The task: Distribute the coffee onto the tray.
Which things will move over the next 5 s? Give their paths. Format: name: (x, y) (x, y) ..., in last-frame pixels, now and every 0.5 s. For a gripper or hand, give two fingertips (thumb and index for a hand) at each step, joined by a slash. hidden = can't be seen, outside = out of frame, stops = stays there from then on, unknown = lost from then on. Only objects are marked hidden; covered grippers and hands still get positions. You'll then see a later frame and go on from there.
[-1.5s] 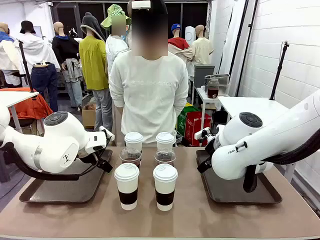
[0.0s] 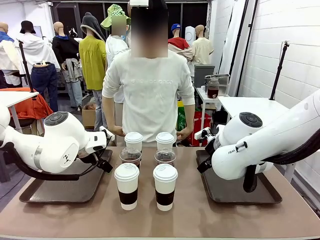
white paper cup with black sleeve: (165, 149) (165, 149) (165, 149) (165, 149) (165, 149) (165, 149) (165, 149) (165, 149) (165, 148) (166, 144) (162, 138)
hand on the left: (123, 131)/(125, 136) (124, 136)/(124, 140) (125, 141)/(123, 145) (125, 144)/(122, 149) (126, 146)/(122, 151) (126, 146)/(122, 151) (130, 140)/(126, 146) (141, 129)/(137, 136) (153, 126)/(150, 133) (163, 130)/(158, 135) (167, 129)/(160, 134)
hand on the right: (177, 133)/(178, 139) (176, 138)/(178, 142) (175, 143)/(179, 146) (182, 145)/(184, 150) (183, 146)/(186, 151) (184, 146)/(186, 151) (185, 146)/(187, 151) (184, 141)/(186, 146) (181, 135)/(183, 140) (178, 137)/(179, 143) (175, 140)/(177, 146)
robot's left gripper: (112, 174)/(99, 165) (112, 168)/(98, 159) (109, 145)/(94, 136) (107, 136)/(92, 126) (104, 131)/(91, 121) (100, 123)/(88, 115) (97, 120)/(85, 112) stops
robot's right gripper: (214, 162)/(200, 171) (214, 158)/(200, 166) (220, 135)/(207, 144) (223, 128)/(210, 137) (221, 121)/(212, 130) (220, 118)/(212, 127) stops

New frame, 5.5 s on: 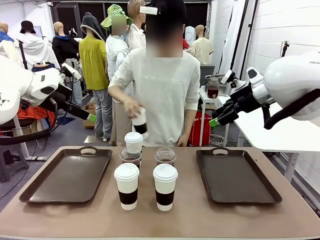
white paper cup with black sleeve: (140, 123) (91, 121) (54, 148) (53, 154) (51, 160) stops
hand on the left: (143, 106)/(136, 117) (101, 106)/(84, 110) (63, 136)/(40, 130) (63, 143)/(36, 139) (63, 151)/(32, 148) (93, 145)/(74, 146) (132, 136)/(129, 143) (131, 143)/(128, 148) (131, 142)/(128, 147) (131, 142)/(128, 147) (133, 136)/(128, 142)
hand on the right: (178, 144)/(181, 148) (178, 144)/(181, 148) (182, 143)/(185, 148) (183, 144)/(186, 148) (184, 144)/(187, 149) (187, 145)/(190, 150) (190, 146)/(193, 151) (190, 147)/(193, 151) (190, 146)/(192, 151) (187, 146)/(190, 151) (186, 145)/(189, 151)
robot's right gripper: (217, 113)/(211, 123) (209, 116)/(206, 127) (204, 130)/(203, 140) (204, 135)/(203, 144) (204, 135)/(203, 145) (198, 142)/(197, 153) (191, 154)/(192, 165) (183, 156)/(184, 166) (178, 160)/(179, 171) (175, 162)/(176, 172) (171, 164)/(172, 174)

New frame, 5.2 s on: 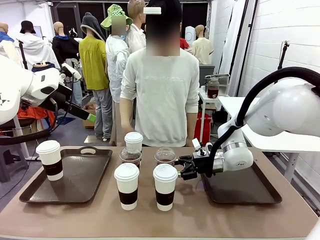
white paper cup with black sleeve: (134, 149) (134, 149) (133, 143) (127, 138) (103, 141) (79, 144) (65, 146) stops
clear plastic cup of iced coffee: (165, 167) (165, 167) (165, 167) (166, 165) (172, 155) (178, 146) (190, 140) (208, 140) (209, 141) (210, 141) (211, 142)
hand on the left: (134, 132)/(129, 139) (141, 129)/(126, 131) (140, 125)/(125, 128) (134, 124)/(120, 129) (110, 129)/(94, 131) (87, 133)/(68, 134) (98, 133)/(82, 133) (145, 128)/(140, 131) (134, 143)/(131, 148) stops
robot's right gripper: (170, 164)/(172, 175) (167, 165)/(168, 176) (164, 165)/(165, 175) (163, 167)/(164, 175) (162, 168)/(163, 174) (170, 151)/(170, 156) (188, 139)/(188, 144) (206, 141)/(204, 145) (206, 143)/(205, 147) (208, 143)/(206, 147) (210, 143)/(209, 147)

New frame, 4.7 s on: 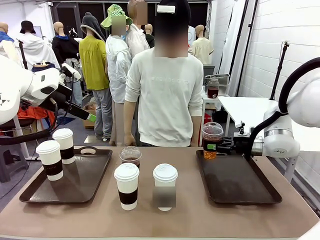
white paper cup with black sleeve: (165, 187) (165, 187) (165, 187) (165, 187) (167, 184) (176, 171) (146, 124) (106, 137) (89, 143) stops
hand on the left: (134, 143)/(131, 149) (137, 143)/(133, 149) (152, 145)/(144, 149) (167, 146)/(155, 150) (179, 161)/(166, 170) (185, 149)/(181, 162) (153, 106)/(149, 115) (114, 123)/(101, 128) (98, 133)/(82, 135) (134, 119)/(125, 123) (157, 114)/(153, 120)
hand on the right: (190, 146)/(193, 151) (187, 145)/(190, 151) (185, 145)/(188, 150) (183, 144)/(185, 149) (182, 144)/(185, 149) (182, 143)/(185, 149) (186, 145)/(189, 150) (188, 145)/(191, 150) (190, 145)/(193, 150) stops
robot's right gripper: (210, 142)/(208, 146) (210, 145)/(208, 149) (208, 146)/(208, 151) (208, 148)/(208, 153) (209, 147)/(208, 151) (210, 147)/(209, 153) (214, 148)/(212, 154) (219, 152)/(217, 157) (221, 152)/(218, 158) (221, 152)/(218, 157) (224, 154)/(221, 159)

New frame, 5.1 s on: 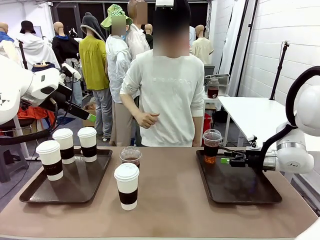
white paper cup with black sleeve: (127, 185) (127, 185) (127, 185) (127, 185) (127, 185) (127, 185) (127, 185) (131, 179) (150, 148) (153, 115) (133, 113)
hand on the left: (159, 115)/(157, 121) (158, 121)/(155, 126) (135, 143)/(131, 148) (133, 143)/(129, 149) (132, 143)/(128, 149) (131, 143)/(127, 149) (131, 141)/(127, 147) (132, 138)/(129, 144) (135, 128)/(132, 136) (144, 102)/(142, 112) (132, 96)/(125, 109)
hand on the right: (193, 146)/(195, 151) (191, 146)/(194, 151) (189, 145)/(191, 150) (183, 145)/(186, 150) (172, 125)/(174, 131) (156, 116)/(159, 123) (128, 147)/(133, 158) (127, 155)/(125, 175) (148, 123)/(147, 137) (153, 97)/(149, 107) (143, 97)/(139, 105)
robot's right gripper: (224, 155)/(221, 161) (220, 160)/(219, 167) (212, 160)/(212, 169) (203, 160)/(204, 170) (193, 160)/(195, 171) (180, 158)/(180, 168) (167, 157)/(166, 167) (182, 158)/(181, 167) (195, 159)/(194, 168) stops

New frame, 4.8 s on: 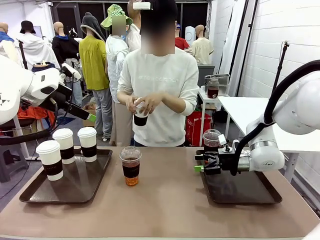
white paper cup with black sleeve: (141, 115) (120, 109) (78, 127) (45, 158) (38, 173) stops
hand on the left: (140, 99)/(135, 112) (119, 92)/(110, 104) (83, 111)/(60, 116) (56, 145)/(25, 145) (52, 157)/(15, 155) (109, 122)/(91, 125) (141, 119)/(140, 125) (137, 135)/(136, 141) (137, 138)/(134, 143) (138, 136)/(135, 142) outside
hand on the right: (140, 98)/(134, 105) (149, 95)/(148, 104) (169, 118)/(169, 126) (184, 134)/(185, 140) (187, 134)/(189, 140) (189, 136)/(192, 142) (193, 138)/(195, 144) outside outside outside outside
robot's right gripper: (195, 159)/(195, 168) (194, 158)/(194, 168) (181, 156)/(180, 166) (164, 156)/(163, 165) (161, 154)/(159, 164) (161, 154)/(159, 164) (154, 158)/(152, 168) (144, 159)/(143, 169) (139, 161)/(138, 170) (137, 161)/(136, 171) (135, 164)/(134, 173)

